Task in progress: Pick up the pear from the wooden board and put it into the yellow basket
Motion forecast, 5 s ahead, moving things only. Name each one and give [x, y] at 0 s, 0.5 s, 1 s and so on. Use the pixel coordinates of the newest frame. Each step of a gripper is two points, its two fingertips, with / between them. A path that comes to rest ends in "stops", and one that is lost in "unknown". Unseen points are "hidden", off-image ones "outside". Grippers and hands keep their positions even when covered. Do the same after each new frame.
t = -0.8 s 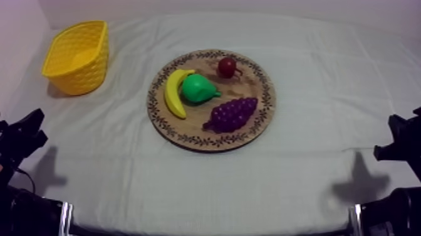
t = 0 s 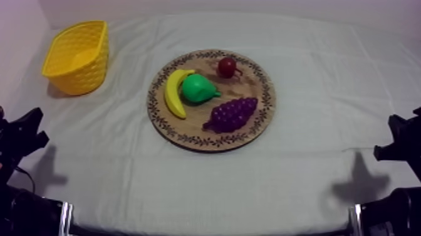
robot's left gripper: [42, 114]/[42, 114] [30, 79]/[30, 79] [28, 10]/[28, 10] outside outside [187, 8]/[187, 8] [190, 28]/[191, 30] [179, 20]/[200, 59] [183, 46]/[200, 83] [192, 72]/[206, 106] [193, 81]/[206, 110]

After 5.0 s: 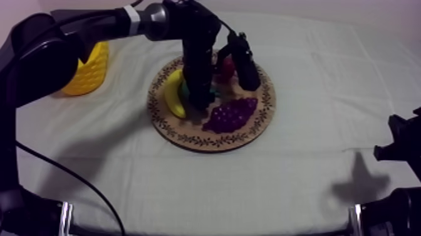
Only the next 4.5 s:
green toy pear: [199, 89] [189, 78] [136, 7] [99, 12] [71, 28] [77, 65] [83, 67] hidden hidden [80, 71]
robot's left gripper: [193, 81]/[206, 110] [185, 73]/[198, 97] [133, 0]/[156, 19] [76, 3]/[100, 10] [66, 21]/[92, 25] [54, 17]/[88, 20] [34, 6]/[58, 5] [20, 22]/[26, 21] [20, 76]/[20, 76] [36, 115]/[36, 115]

